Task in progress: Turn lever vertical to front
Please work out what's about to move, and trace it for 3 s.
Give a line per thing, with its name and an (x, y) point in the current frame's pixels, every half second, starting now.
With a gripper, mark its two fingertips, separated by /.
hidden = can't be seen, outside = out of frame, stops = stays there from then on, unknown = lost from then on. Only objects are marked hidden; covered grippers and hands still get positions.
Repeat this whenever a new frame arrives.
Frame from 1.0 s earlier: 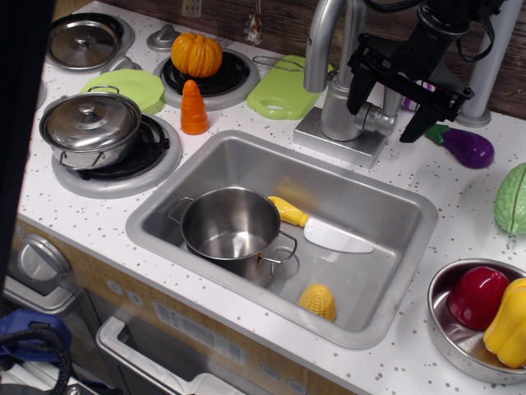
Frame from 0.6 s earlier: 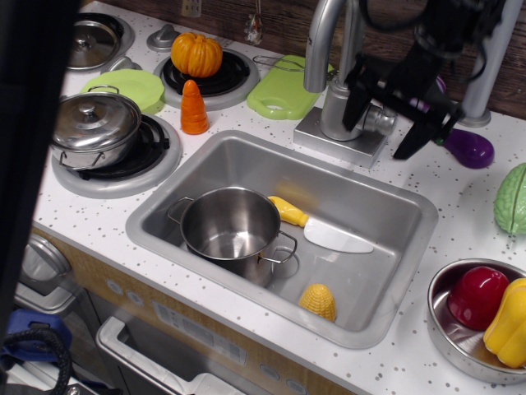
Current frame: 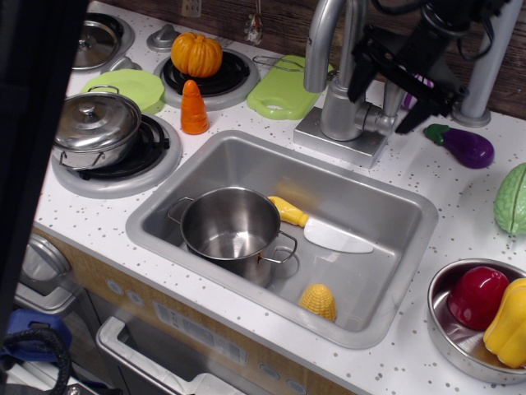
gray faucet lever: (391, 100) (391, 100) (391, 100) (391, 101) (390, 102) (388, 107) (379, 128)
black robot gripper: (353, 100)/(399, 132) (359, 71)/(405, 102) (370, 67)/(417, 95) (385, 76)/(409, 89) (383, 81)/(408, 93) (377, 94)/(402, 104) (363, 134)/(388, 146)

